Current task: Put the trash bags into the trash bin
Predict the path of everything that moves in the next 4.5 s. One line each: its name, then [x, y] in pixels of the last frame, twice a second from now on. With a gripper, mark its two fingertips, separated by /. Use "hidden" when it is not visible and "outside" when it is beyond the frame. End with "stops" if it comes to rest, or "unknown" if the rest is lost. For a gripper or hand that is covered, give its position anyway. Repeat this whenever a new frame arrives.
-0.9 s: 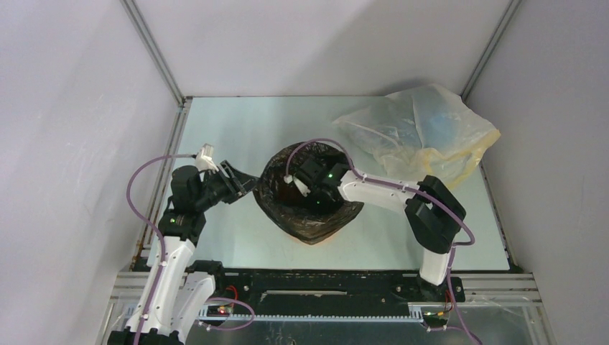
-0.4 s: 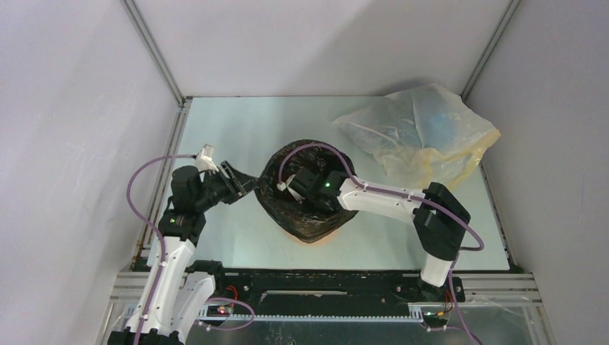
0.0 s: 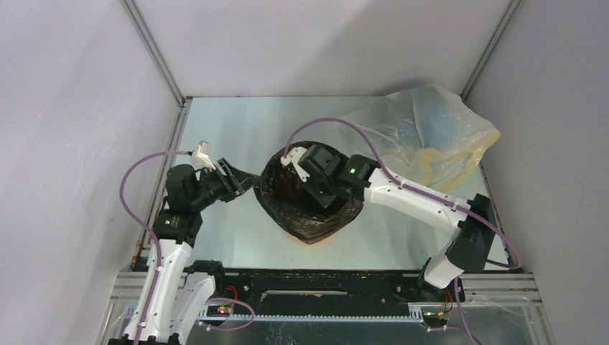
black trash bag: [308, 192] [308, 192] [308, 192] [308, 191] [309, 177] [310, 175] stops
orange trash bin: [309, 194] [309, 194] [309, 194] [309, 194] [310, 183] [311, 181] stops
robot's left gripper: [250, 181]/[258, 176] [243, 169]/[260, 166] [252, 170]/[271, 169] [265, 170]/[271, 170] [271, 158]/[271, 158] [252, 146]/[281, 146] [199, 170]/[222, 157] [184, 186]/[204, 169] [189, 179]/[213, 169] [195, 171]/[220, 164]
robot's right gripper: [318, 197]/[318, 197] [329, 177]/[350, 161] [369, 168]/[401, 160] [386, 170]/[417, 169] [390, 167]/[421, 168] [387, 168]/[418, 168] [394, 166]/[424, 168] [406, 173]/[435, 174] [408, 168]/[435, 171] [409, 166]/[436, 169]

